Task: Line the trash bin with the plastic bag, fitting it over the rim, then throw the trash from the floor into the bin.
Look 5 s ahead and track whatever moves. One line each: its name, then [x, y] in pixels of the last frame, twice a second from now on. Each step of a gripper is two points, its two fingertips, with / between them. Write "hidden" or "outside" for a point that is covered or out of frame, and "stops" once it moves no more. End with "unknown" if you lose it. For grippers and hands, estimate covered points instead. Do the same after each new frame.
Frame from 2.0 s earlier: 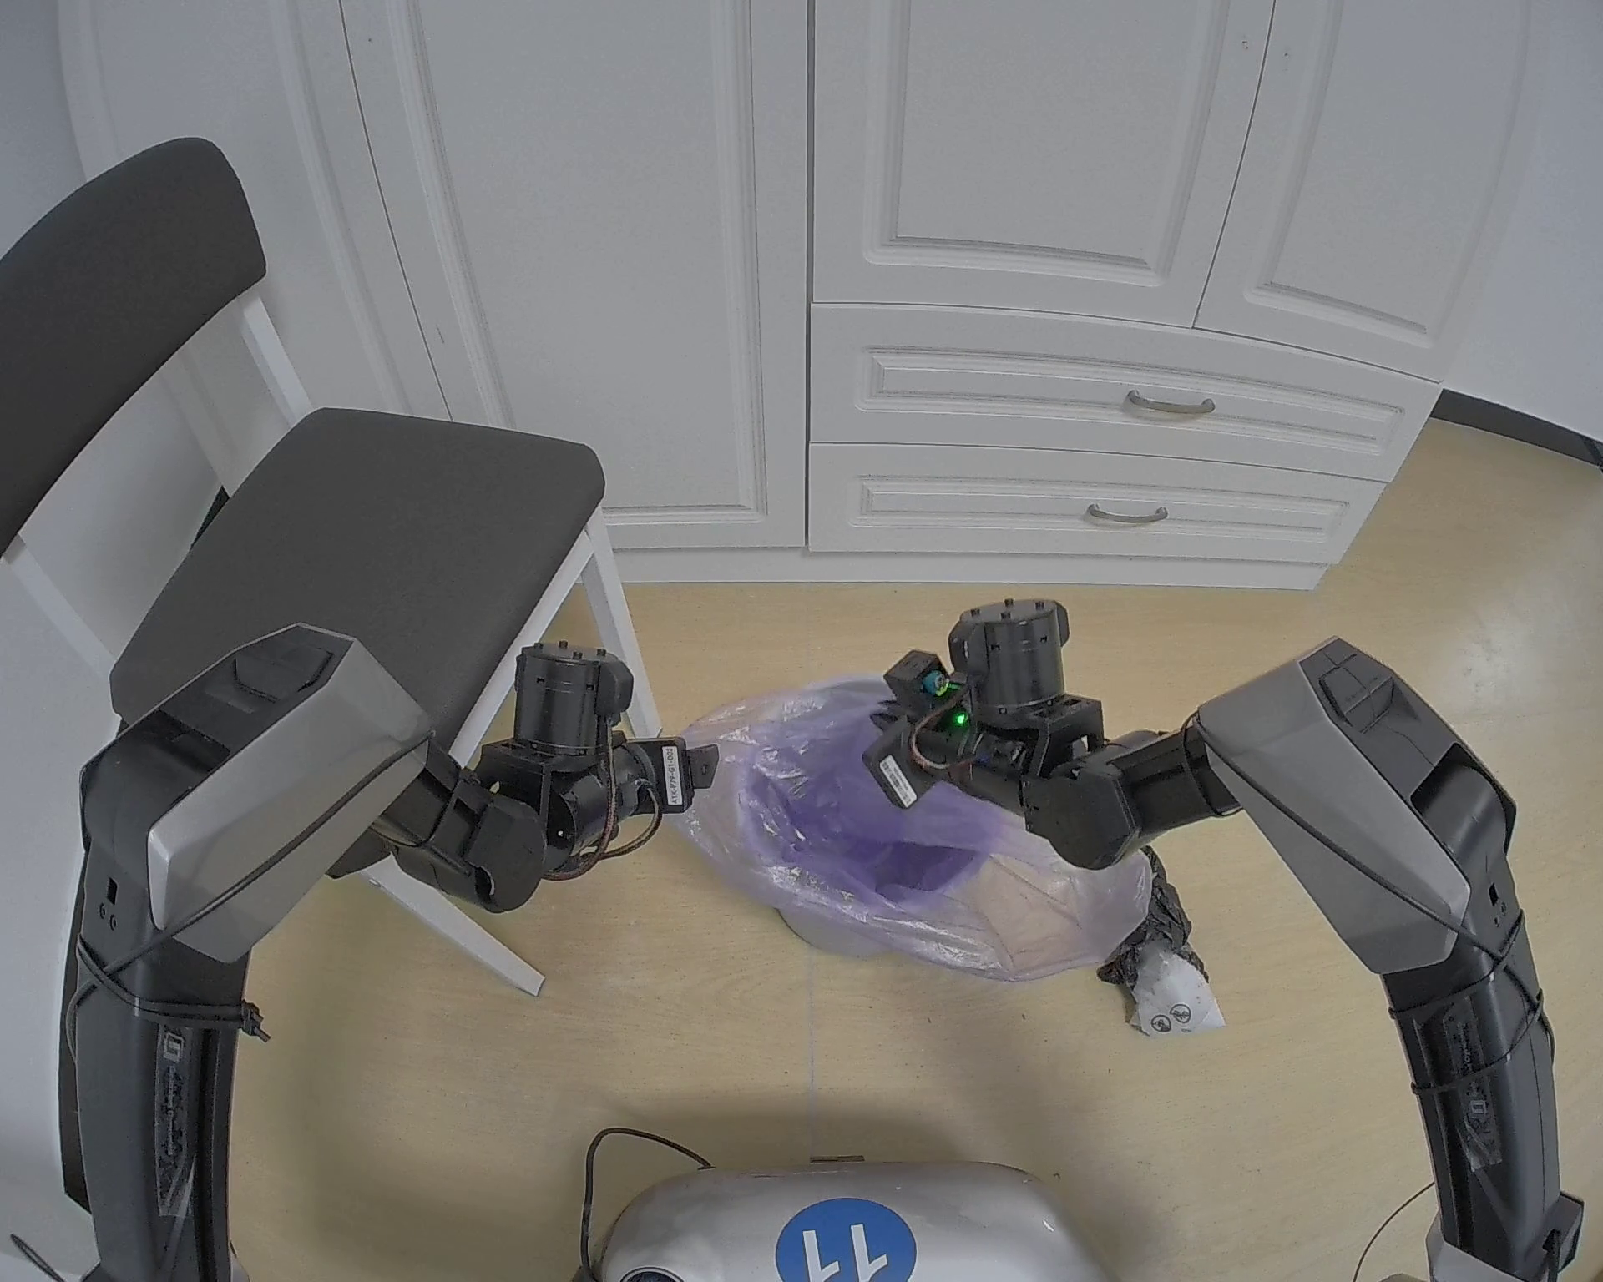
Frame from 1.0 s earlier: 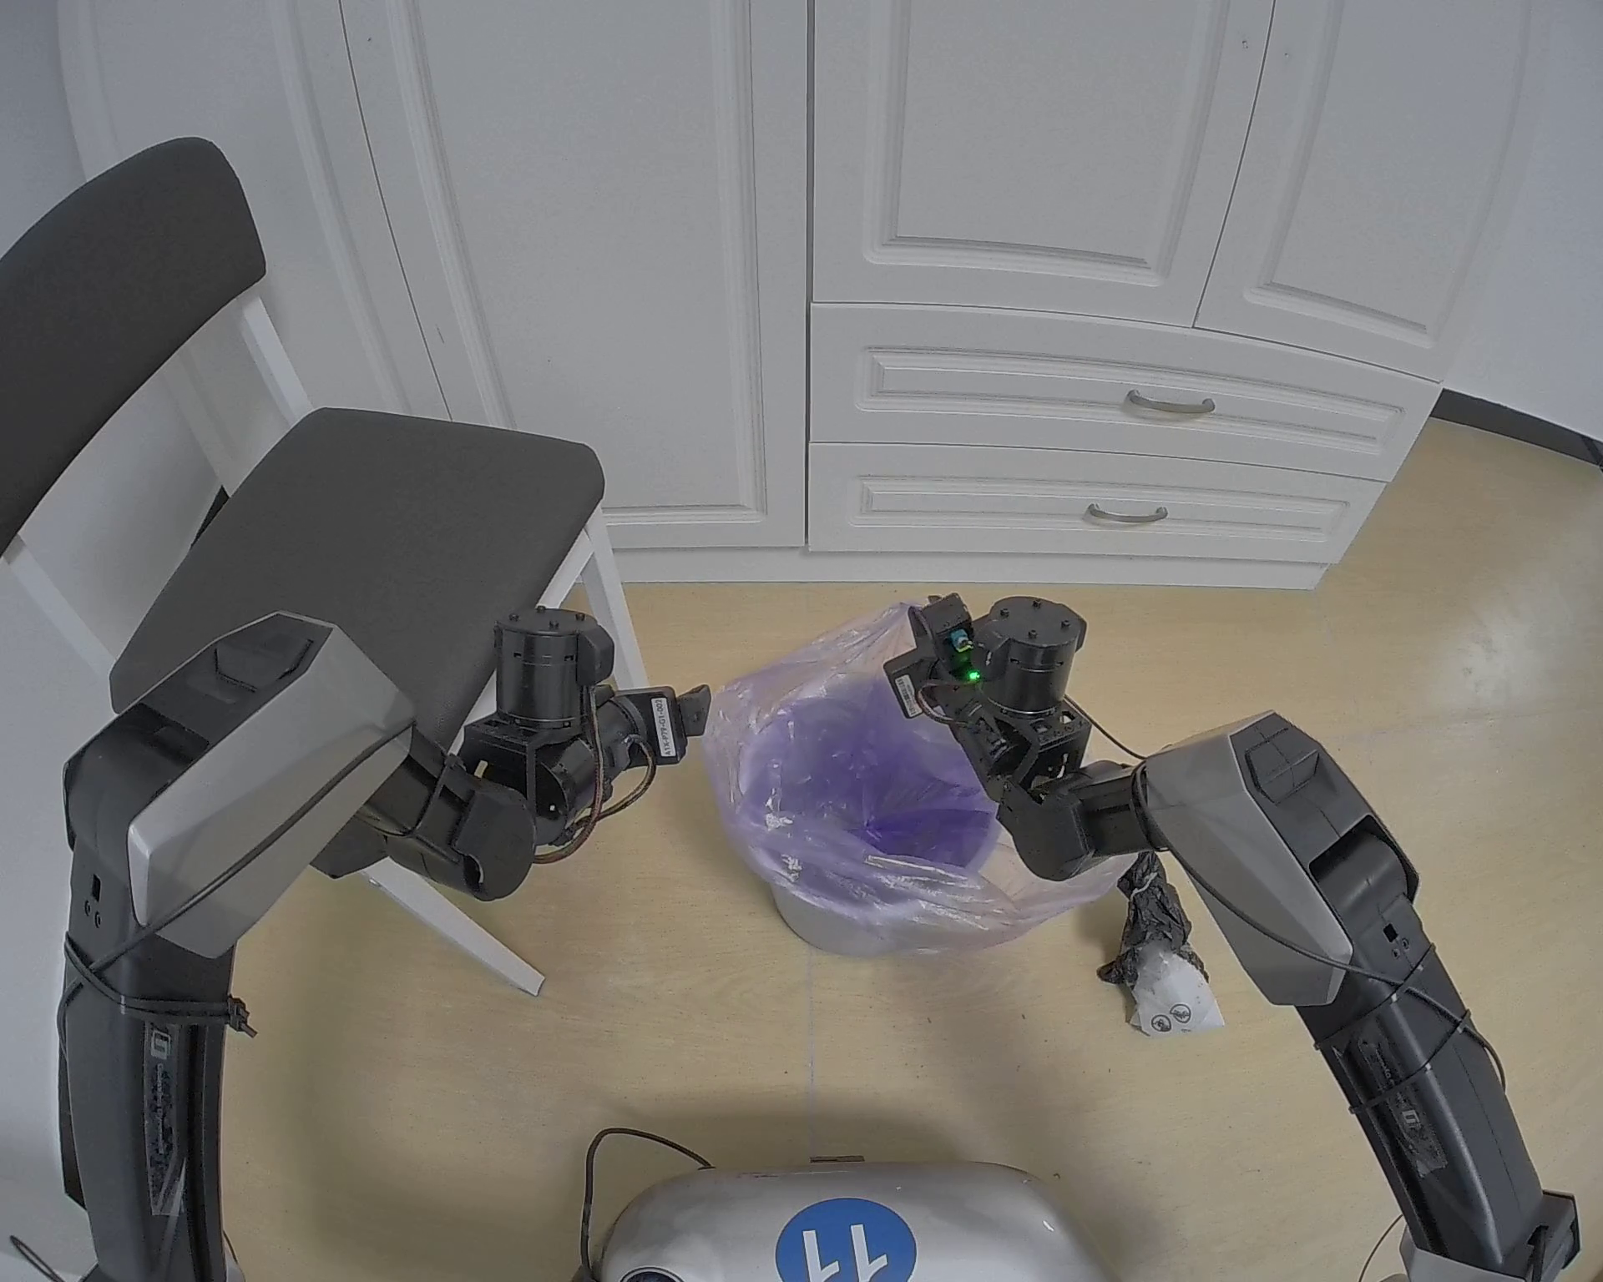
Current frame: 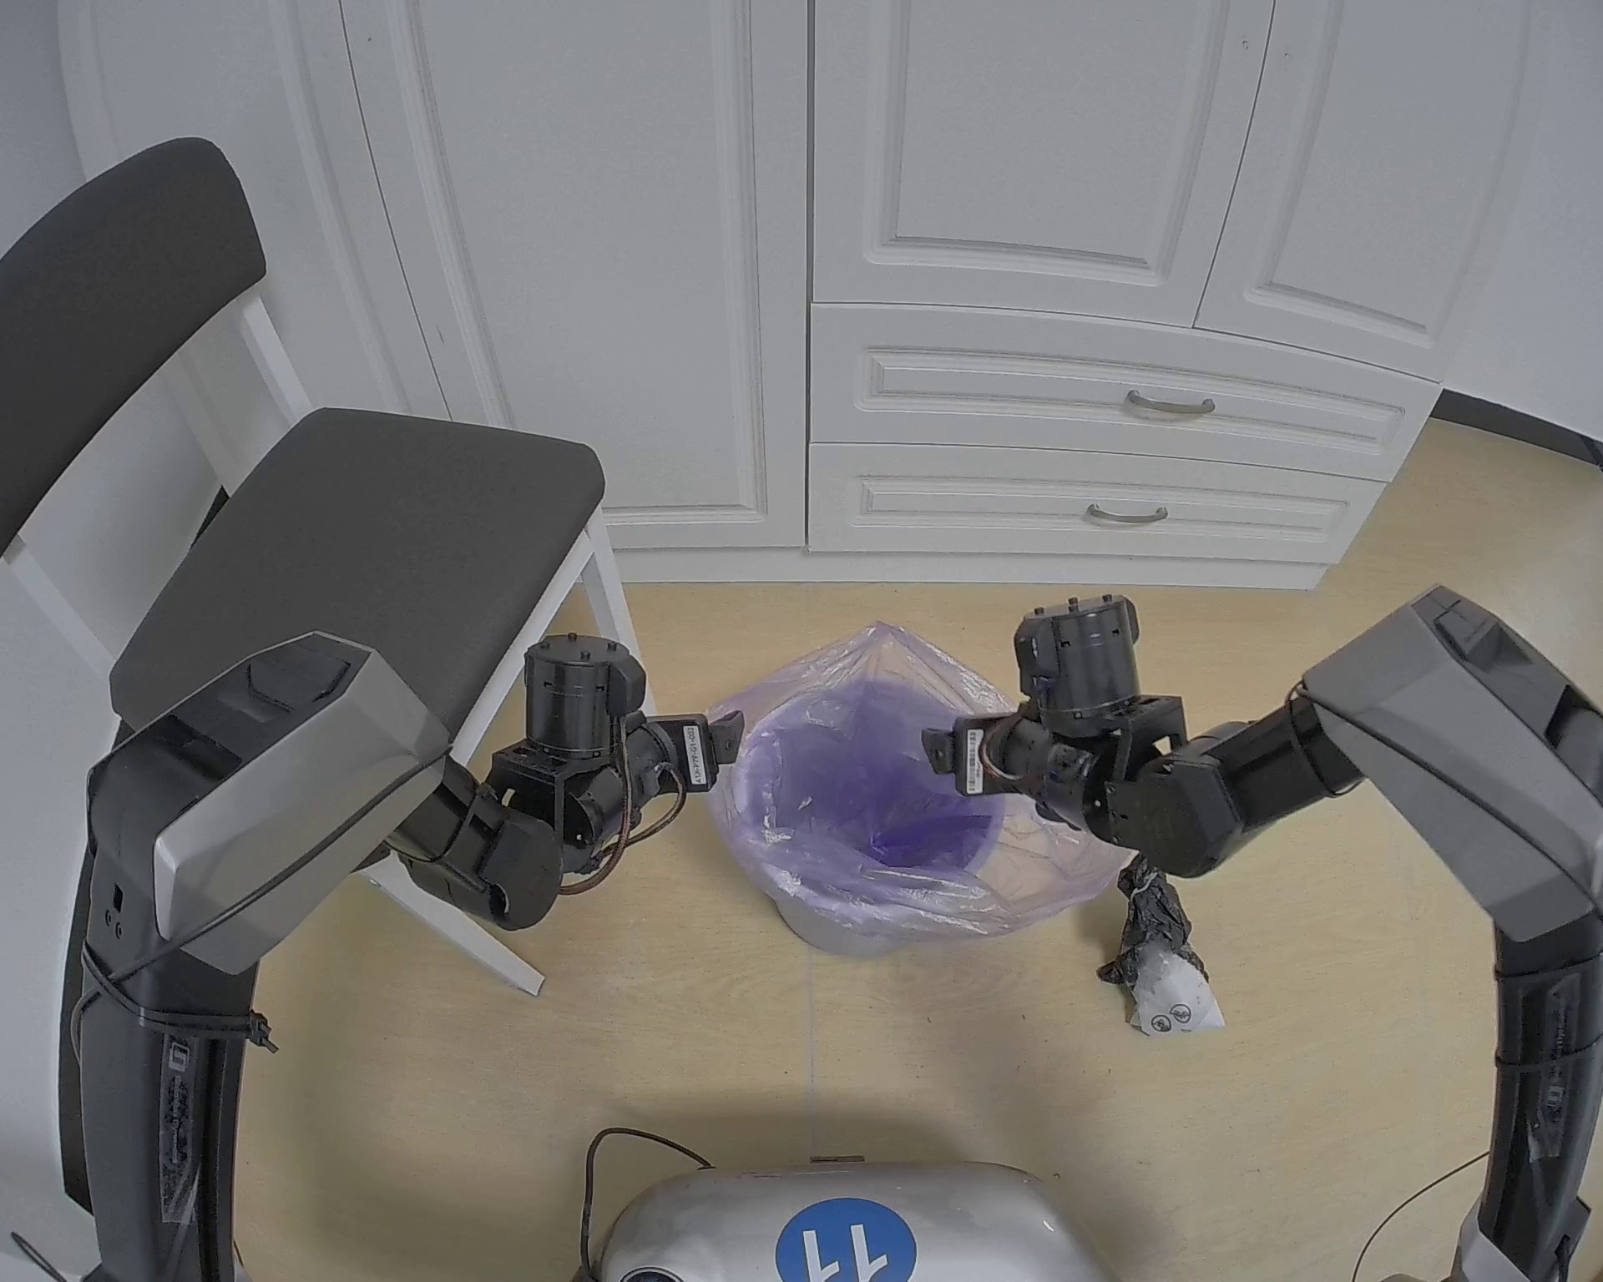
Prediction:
purple plastic bag: [892, 791] [892, 794] [892, 797] [887, 790] [882, 800] [880, 828] [881, 864] stops
robot's left gripper: [624, 724]/[736, 717] [653, 752]/[765, 755] [679, 710]/[785, 697] [660, 720]/[756, 699] [664, 731]/[757, 708] [658, 745]/[752, 722] [656, 784]/[755, 766] [634, 760]/[730, 739] [625, 765]/[721, 743] [614, 757]/[715, 734] [623, 810]/[722, 795]
robot's right gripper: [933, 739]/[1048, 729] [985, 777]/[1100, 770] [998, 794]/[1103, 793] [1000, 728]/[1096, 746] [1002, 724]/[1093, 744] [998, 771]/[1090, 784] [997, 807]/[1092, 808] [1011, 776]/[1104, 783] [1011, 789]/[1101, 799] [1026, 787]/[1122, 792] [1026, 829]/[1117, 832]

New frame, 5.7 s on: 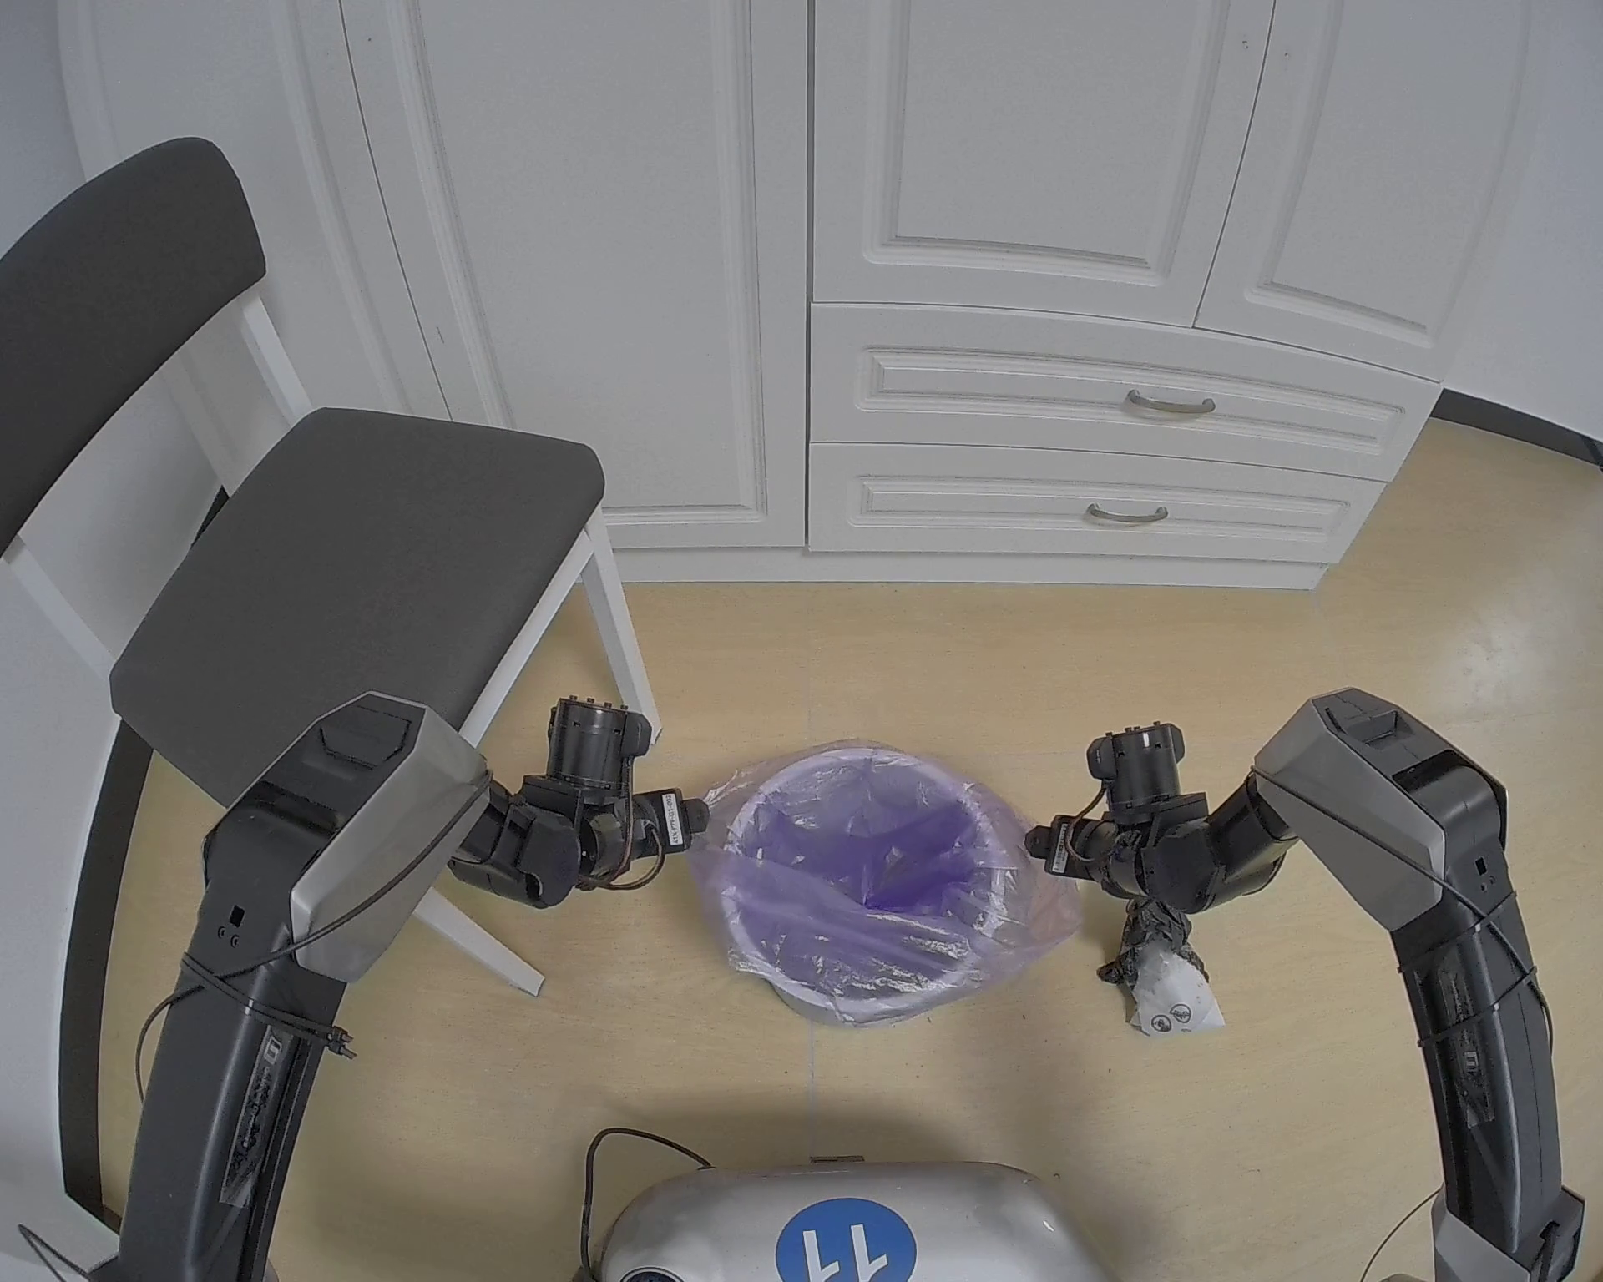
robot's left gripper: [605, 824]/[702, 809] [590, 787]/[692, 773] [622, 787]/[731, 778] [647, 823]/[761, 835] [641, 870]/[750, 902] [611, 911]/[705, 957] [597, 920]/[688, 964] [586, 881]/[681, 932] [647, 902]/[746, 943] [638, 934]/[732, 983] [624, 938]/[716, 983]
robot's right gripper: [1035, 841]/[1124, 854] [1015, 793]/[1115, 800] [907, 897]/[1016, 879] [858, 997]/[970, 956] [856, 1070]/[960, 1014] [899, 1091]/[995, 1028] [934, 1067]/[1027, 997] [929, 966]/[1034, 918] [926, 972]/[1033, 930] [922, 1046]/[1024, 986] [974, 1057]/[1074, 1003]

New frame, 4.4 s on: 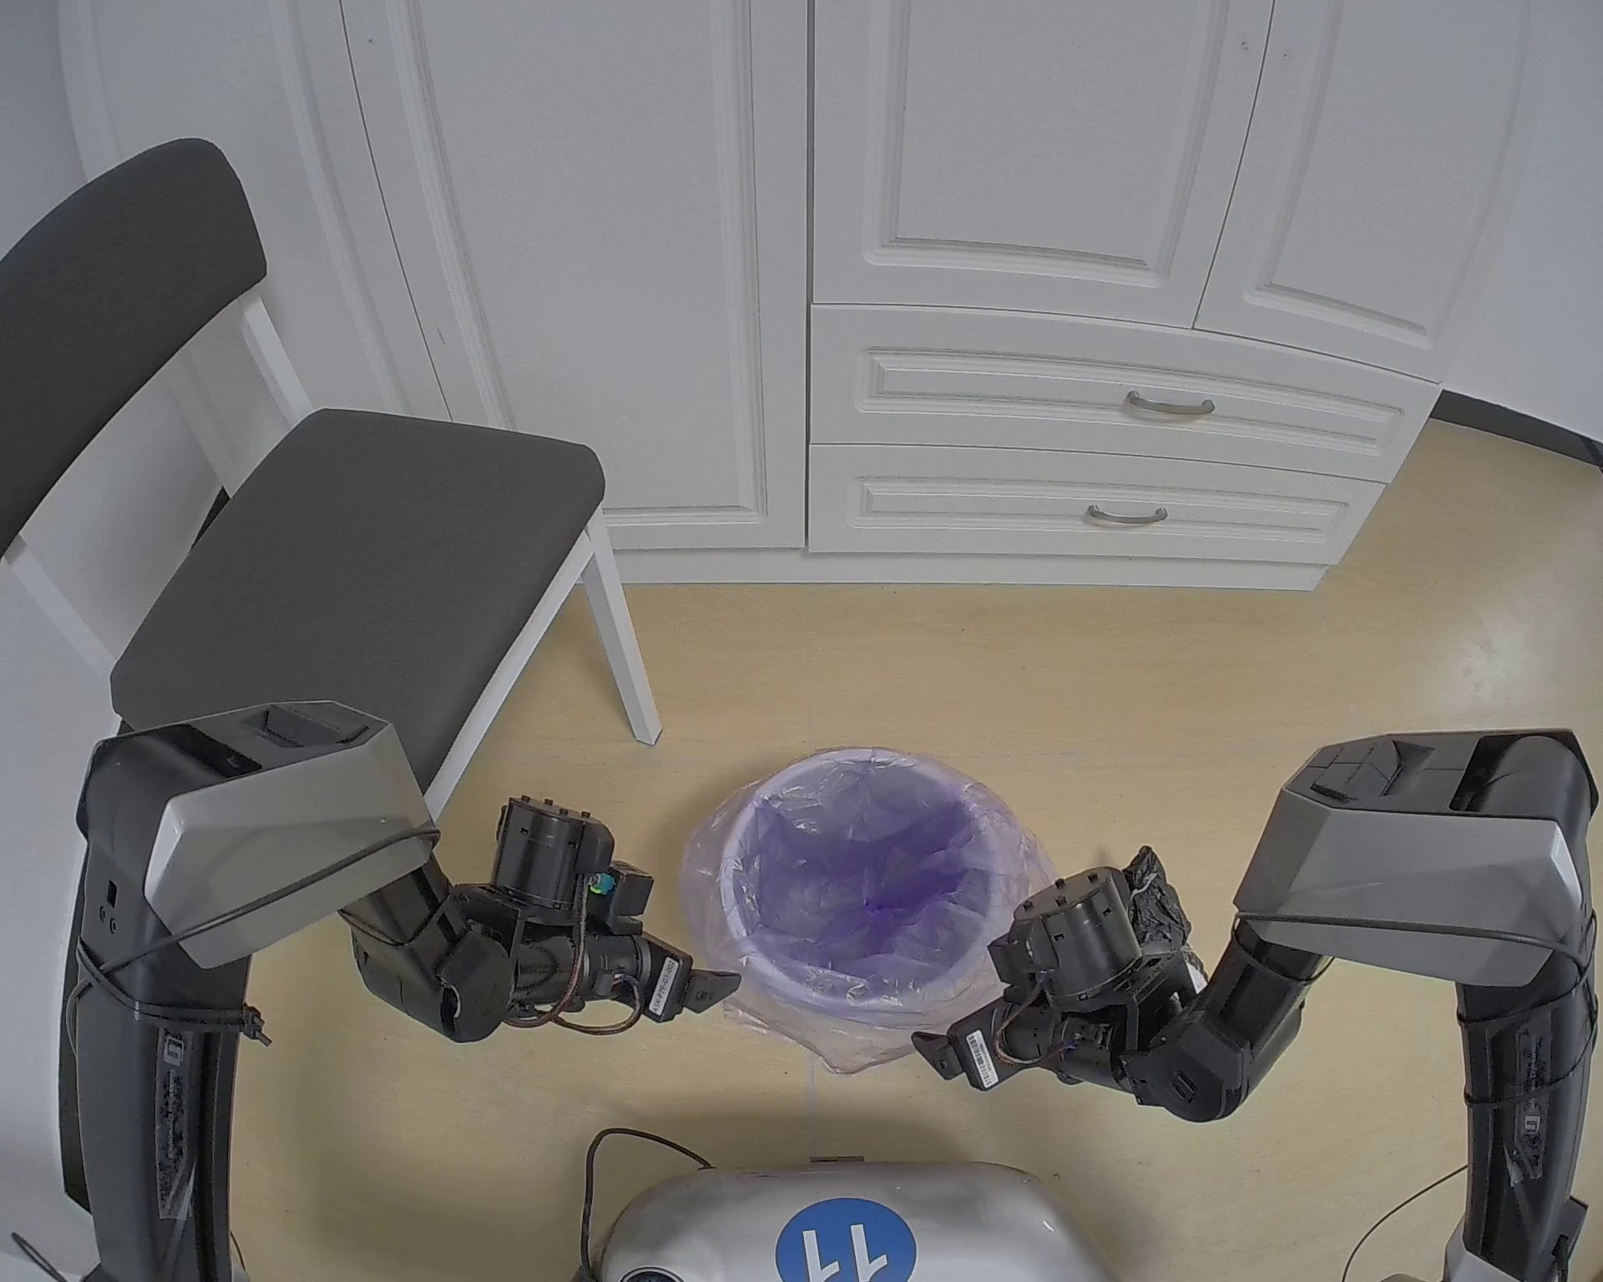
robot's left gripper: [642, 927]/[736, 977] [633, 941]/[725, 986] [607, 930]/[698, 978] [645, 865]/[752, 891] [676, 869]/[785, 877] [665, 907]/[770, 930] [658, 928]/[760, 964] [659, 945]/[757, 989] [653, 954]/[746, 1007] [653, 970]/[743, 1020] [636, 969]/[728, 1012]
robot's right gripper: [922, 1036]/[1024, 978] [957, 1056]/[1057, 1000] [1001, 1062]/[1100, 1007] [990, 1001]/[1095, 951] [979, 969]/[1086, 930] [978, 972]/[1084, 933] [977, 976]/[1084, 937] [975, 985]/[1082, 945] [978, 983]/[1084, 943] [981, 968]/[1088, 930] [983, 993]/[1081, 942]

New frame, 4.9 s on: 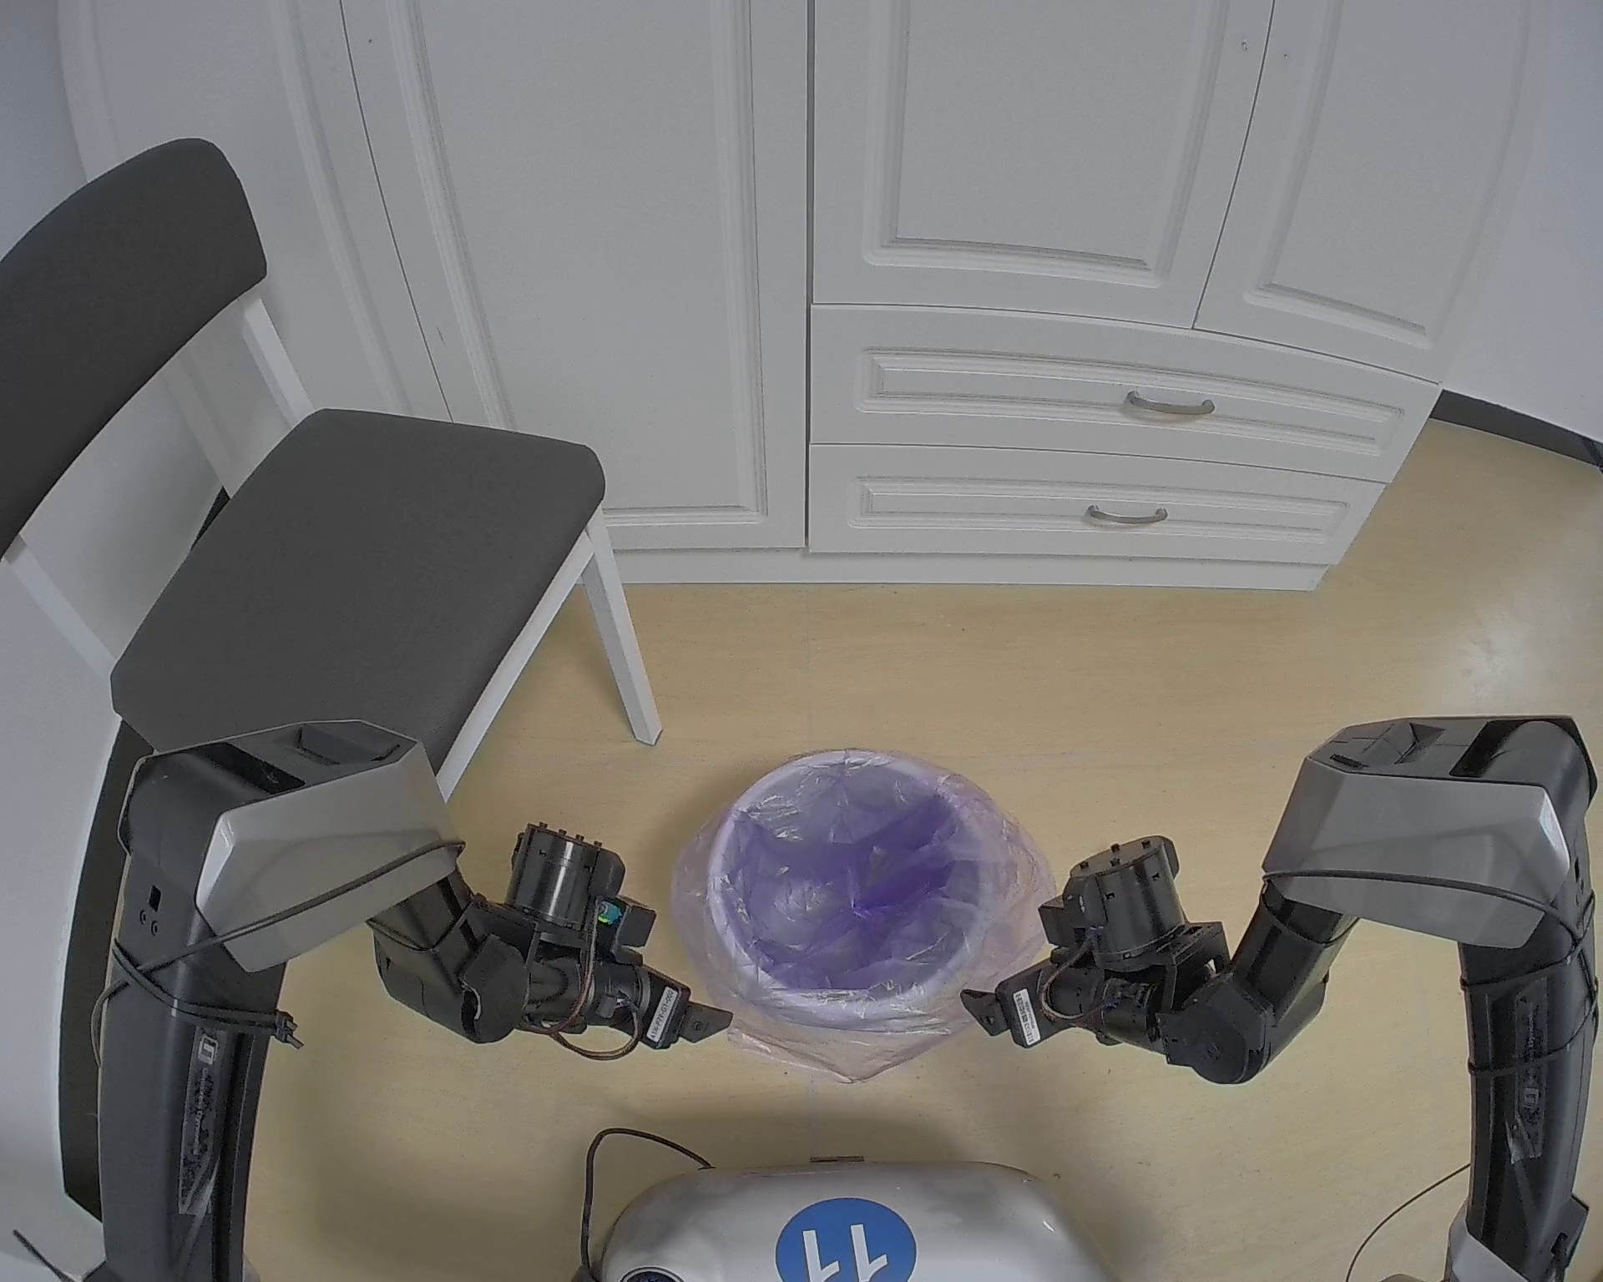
purple plastic bag: [862, 906] [864, 904] [852, 859] [849, 834] [849, 871] [852, 874] [851, 874] [849, 875] [851, 878] [854, 879] [857, 864]
white trash bin: [849, 886] [849, 886] [834, 859] stops
robot's left gripper: [637, 969]/[727, 1015] [635, 955]/[729, 992] [635, 951]/[731, 985] [642, 946]/[739, 981] [649, 968]/[746, 1006] [646, 987]/[734, 1039] [642, 958]/[731, 1011] [632, 948]/[720, 1000] stops
robot's right gripper: [971, 995]/[1071, 944] [997, 938]/[1091, 898] [983, 822]/[1074, 828] [990, 720]/[1068, 759] [1022, 851]/[1109, 848] [1036, 839]/[1128, 823] [926, 836]/[1031, 825] [926, 893]/[1032, 877] [942, 978]/[1040, 931] [982, 938]/[1077, 901] [976, 826]/[1070, 834]

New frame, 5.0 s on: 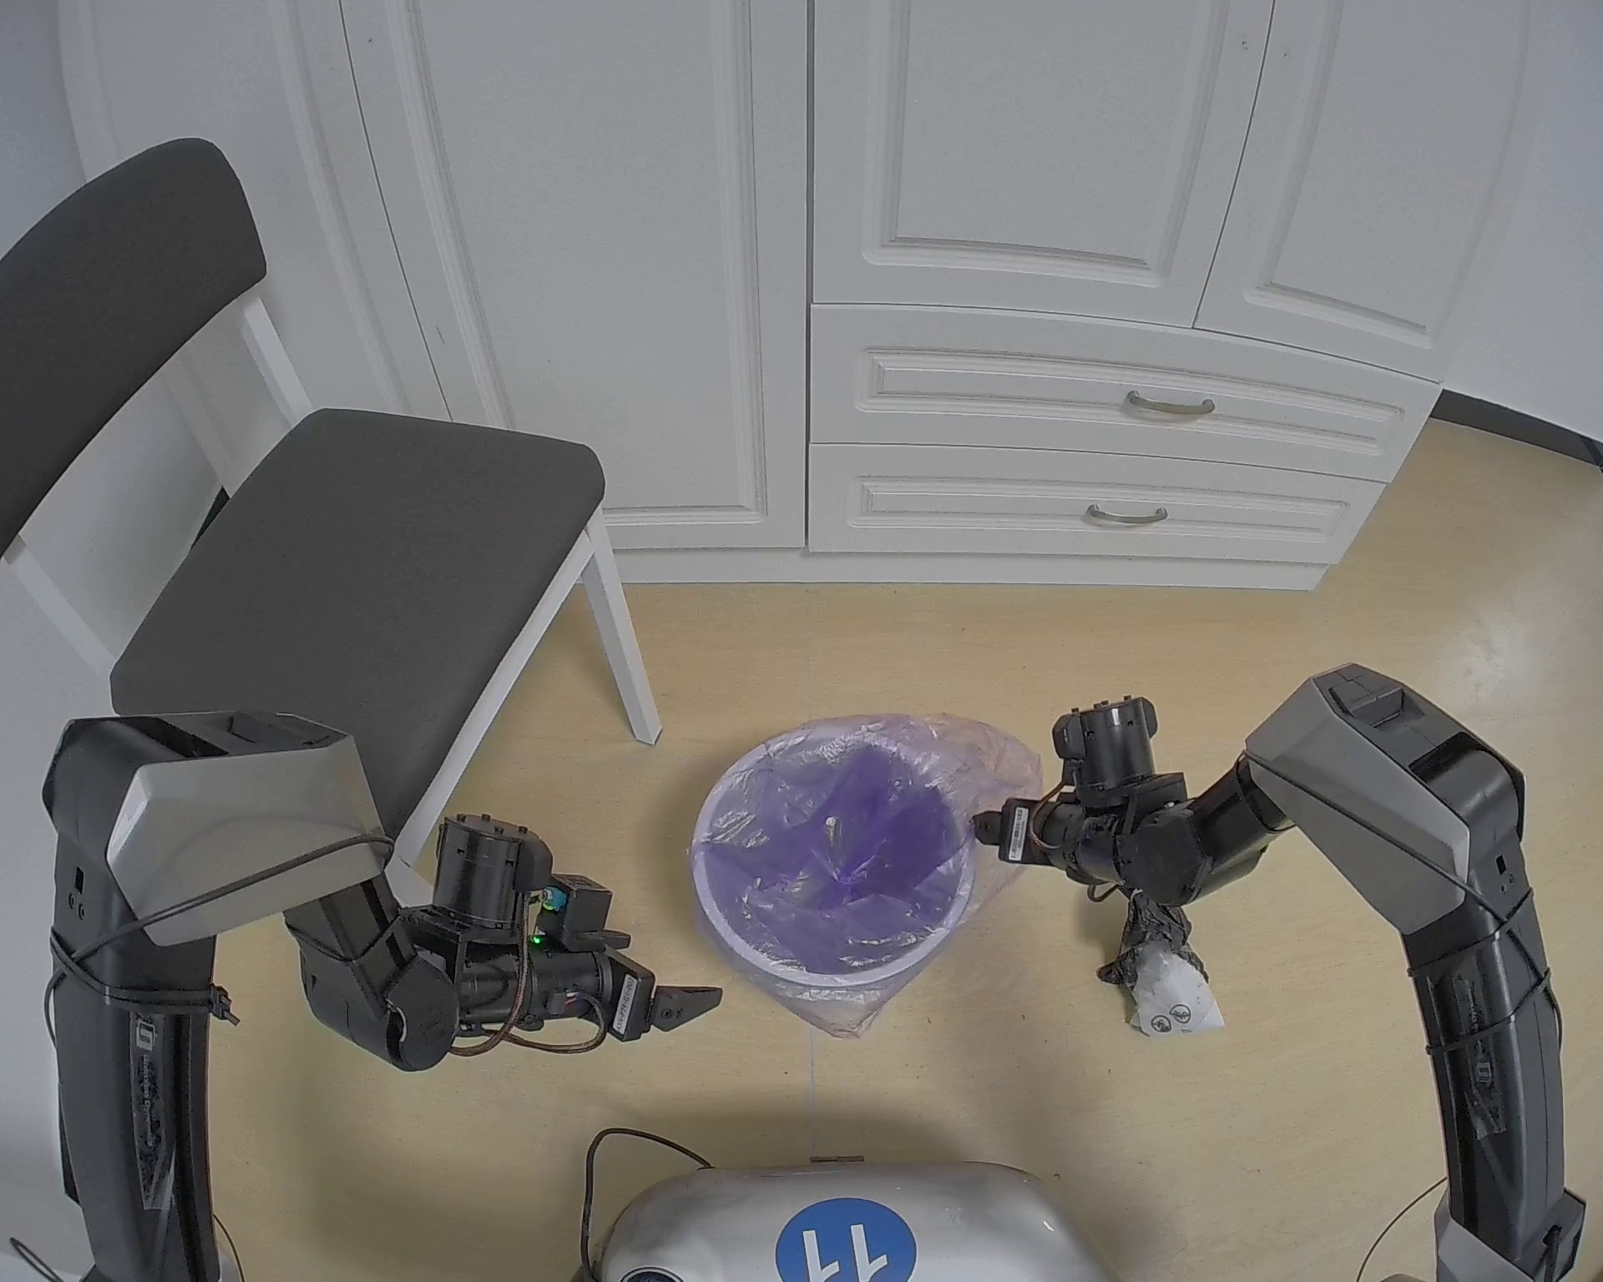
white trash bin: [832, 856] [830, 856] [831, 856] [832, 856] [832, 856] [832, 856] [832, 856] [832, 856] [832, 856] [845, 860] [867, 866]
robot's left gripper: [629, 943]/[717, 993] [630, 932]/[719, 984] [634, 930]/[724, 983] [634, 928]/[723, 981] [635, 930]/[724, 982] [631, 918]/[722, 964] [619, 854]/[721, 871] [604, 806]/[705, 796] [582, 810]/[679, 796] [597, 874]/[696, 872] [643, 919]/[744, 930]
robot's right gripper: [976, 826]/[1070, 834] [973, 823]/[1064, 836] [998, 836]/[1089, 844] [1022, 768]/[1111, 788] [960, 846]/[1049, 860] [949, 827]/[1033, 852] [960, 768]/[1037, 808] [1015, 747]/[1093, 789] [1009, 747]/[1091, 782] [1040, 776]/[1133, 782] [1056, 865]/[1148, 842]

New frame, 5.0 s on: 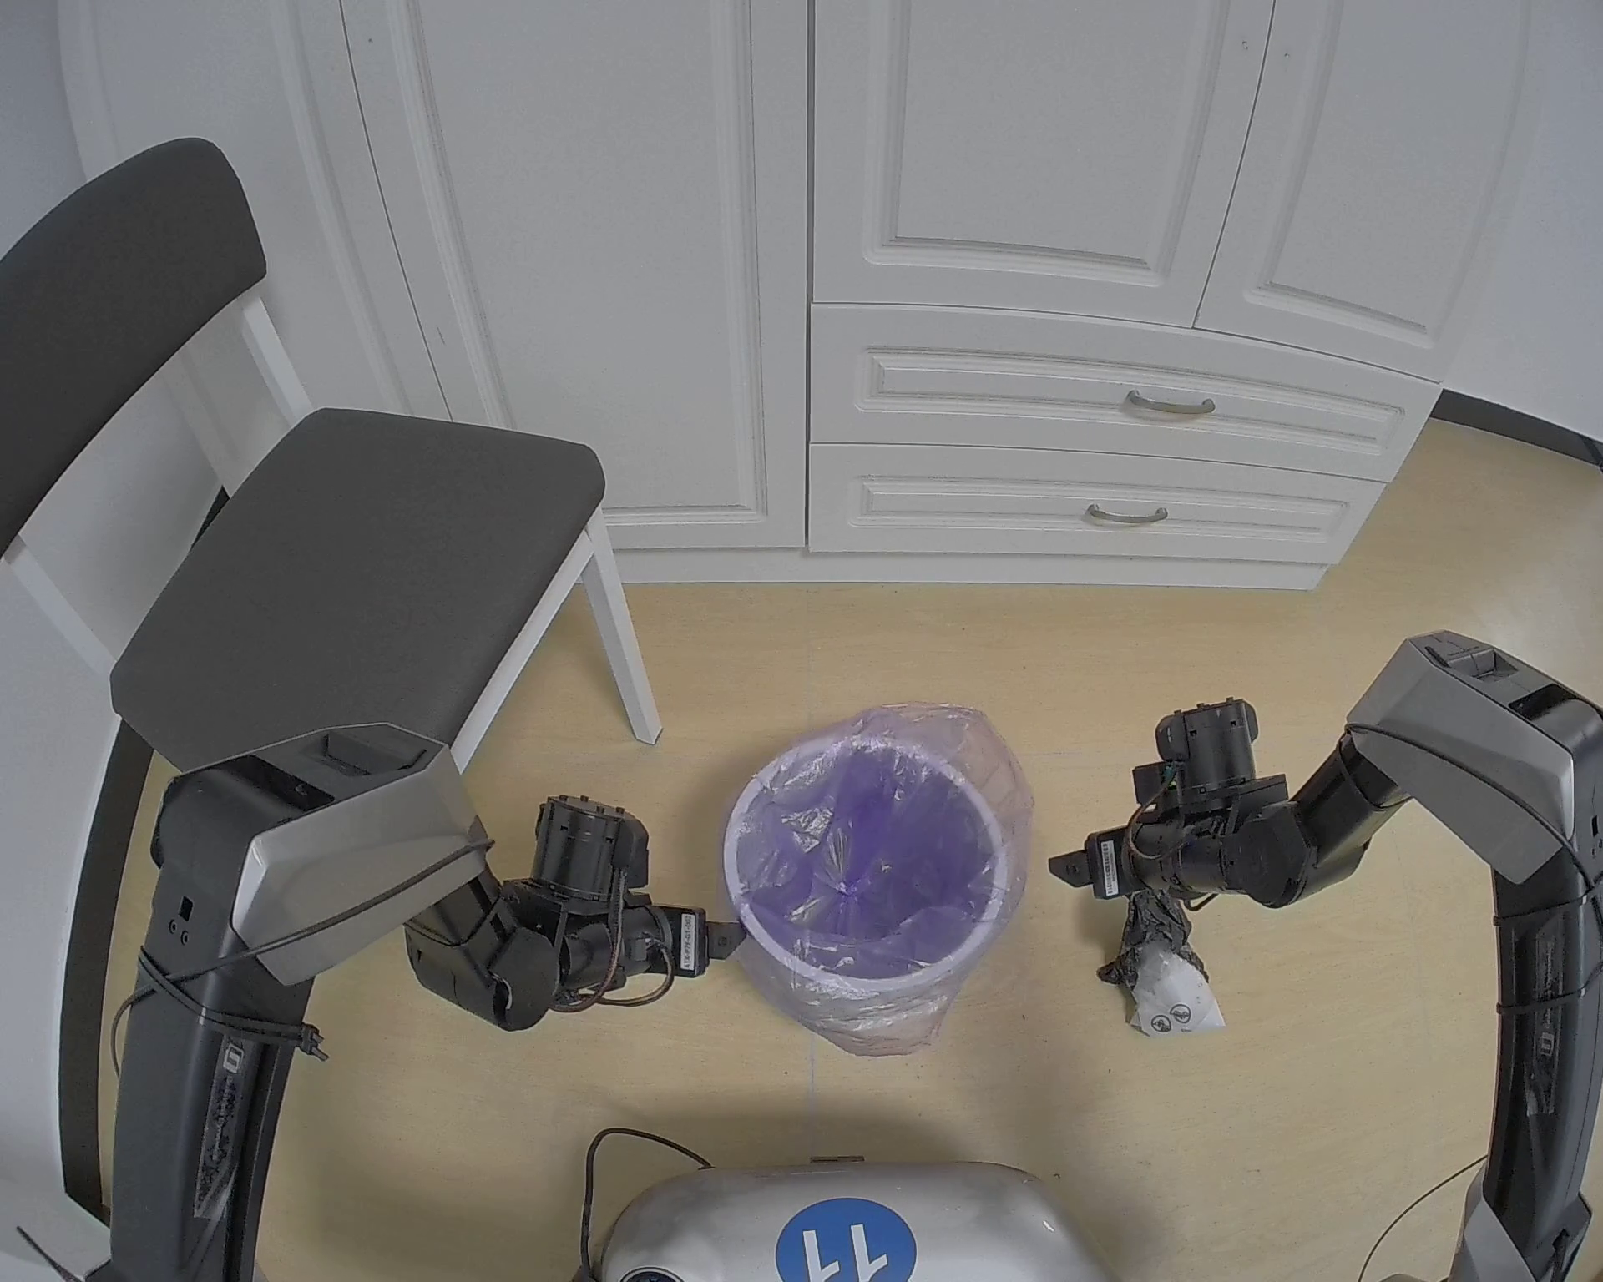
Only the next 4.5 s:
purple plastic bag: [877, 874] [879, 881] [867, 889] [859, 890] [854, 891] [854, 891] [847, 888] stops
white trash bin: [867, 866] [874, 884] [862, 896] [854, 896] [849, 896] [849, 896] [842, 892] stops
robot's left gripper: [643, 919]/[744, 930] [665, 947]/[766, 972] [652, 966]/[752, 999] [638, 962]/[739, 996] stops
robot's right gripper: [1056, 865]/[1148, 842] [1048, 927]/[1137, 883] [1009, 939]/[1092, 886] [971, 957]/[1029, 881] [1001, 967]/[1039, 879] [1012, 951]/[1041, 860] [972, 953]/[993, 858] [974, 895]/[974, 890] [1012, 851]/[1013, 847] [999, 899]/[1000, 895]

